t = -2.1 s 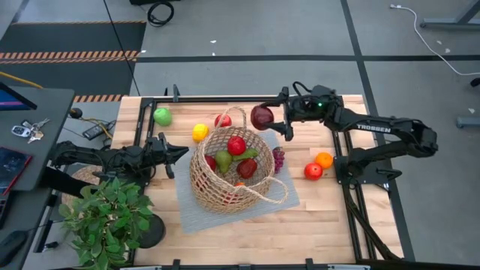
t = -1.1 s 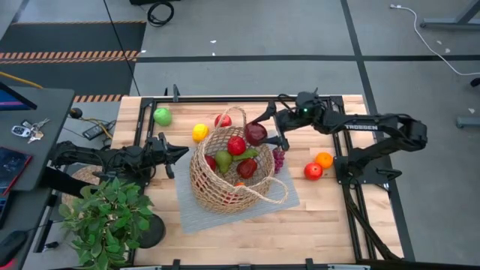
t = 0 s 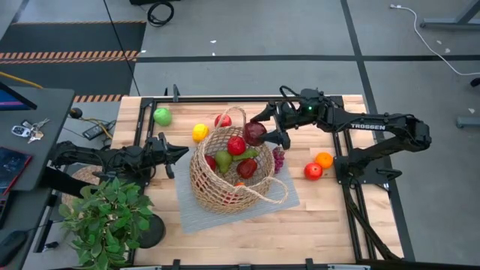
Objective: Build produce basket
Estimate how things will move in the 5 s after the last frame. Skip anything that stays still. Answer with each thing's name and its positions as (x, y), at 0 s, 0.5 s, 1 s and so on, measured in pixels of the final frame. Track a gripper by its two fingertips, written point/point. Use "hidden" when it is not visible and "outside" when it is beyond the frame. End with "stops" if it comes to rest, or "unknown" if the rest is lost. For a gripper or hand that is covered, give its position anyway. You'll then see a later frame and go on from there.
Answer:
dark red apple: (254, 133) (257, 110) (265, 94) (257, 124) (254, 134) (249, 141) (239, 146) (239, 153) (241, 157) (241, 159) (226, 181)
robot's right gripper: (255, 138)/(250, 121) (260, 110)/(254, 96) (272, 97)/(267, 79) (258, 132)/(252, 112) (254, 144)/(250, 123) (250, 151)/(246, 131) (237, 158)/(233, 138) (237, 163)/(231, 145) (239, 168)/(232, 151) stops

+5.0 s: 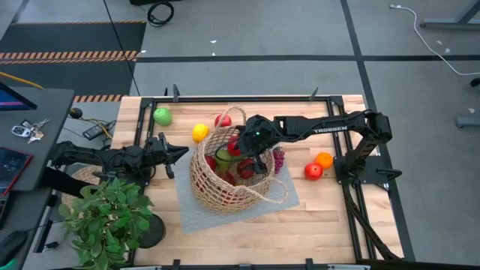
red tomato: (313, 171) (313, 171) (313, 171) (313, 171) (313, 171) (314, 171) (314, 170) (305, 162) (288, 133) (274, 119) (271, 106)
robot's right gripper: (240, 171)/(233, 152) (245, 153)/(241, 132) (270, 144)/(272, 125) (288, 157)/(294, 142) (304, 170)/(311, 154) (308, 176)/(316, 161) (307, 177)/(314, 164) (297, 172)/(302, 159) (281, 142)/(287, 126) (267, 127)/(271, 108) (266, 109)/(272, 93)

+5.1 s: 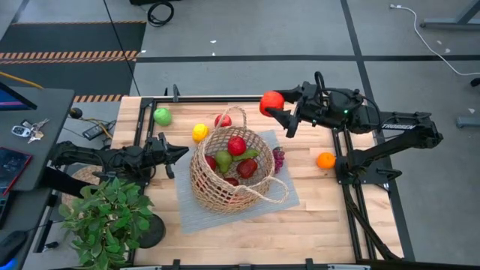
red tomato: (271, 103) (267, 128) (262, 139) (262, 142) (265, 144) (278, 147) (274, 143) (259, 145) (243, 149) (239, 153) (243, 154)
robot's right gripper: (266, 108)/(272, 93) (263, 139)/(262, 117) (261, 150)/(255, 134) (262, 152)/(256, 138) (263, 156)/(259, 134) (284, 161)/(271, 140) (281, 159)/(269, 138) (258, 155)/(253, 135) (240, 158)/(238, 141) (234, 166)/(231, 150) (242, 165)/(240, 148)

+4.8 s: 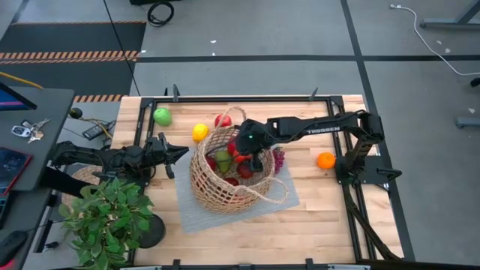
dark red apple: (229, 187) (229, 187) (229, 187) (229, 187) (219, 183) stops
red tomato: (242, 154) (245, 154) (257, 159) (259, 170) (239, 182) (234, 184) stops
orange: (325, 160) (325, 160) (325, 160) (325, 160) (325, 160) (326, 160) (326, 160) (326, 160) (326, 160) (326, 160) (313, 150)
robot's right gripper: (240, 164)/(238, 148) (243, 165)/(241, 149) (243, 166)/(242, 147) (243, 158)/(242, 138) (261, 144)/(264, 124) (292, 146)/(303, 131) (312, 163)/(323, 150) (315, 162)/(327, 149) (320, 167)/(331, 153) (324, 169)/(332, 155) (321, 165)/(329, 153)

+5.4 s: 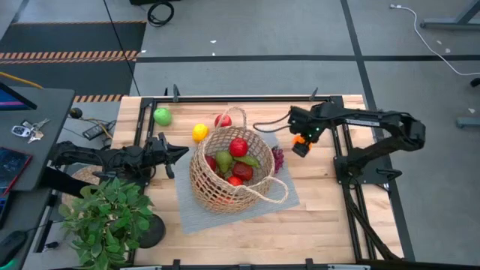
orange: (302, 142) (286, 137) (283, 140) (271, 132) (274, 111) (272, 109) (270, 114) (268, 118) (266, 122) (263, 132) (264, 145)
robot's right gripper: (300, 152)/(308, 141) (284, 146)/(283, 134) (286, 149)/(278, 138) (271, 143)/(268, 129) (269, 116)/(277, 99) (265, 121)/(275, 105) (264, 122)/(273, 105) (262, 127)/(270, 110) (260, 137)/(264, 120) (260, 139)/(263, 123) (273, 166)/(261, 149)

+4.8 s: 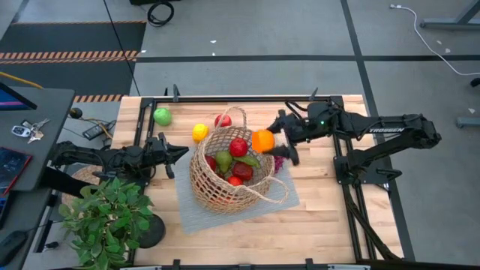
orange: (263, 141) (265, 150) (250, 142) (239, 145) (239, 147) (254, 162) (254, 179) (251, 186) stops
robot's right gripper: (262, 151)/(259, 134) (270, 162)/(260, 145) (249, 155)/(248, 139) (237, 156)/(238, 140) (241, 151)/(240, 132) (241, 147)/(242, 126) (253, 147)/(256, 125) (279, 150)/(278, 128) (299, 149)/(298, 129) (304, 153)/(302, 133) (301, 158)/(298, 141)

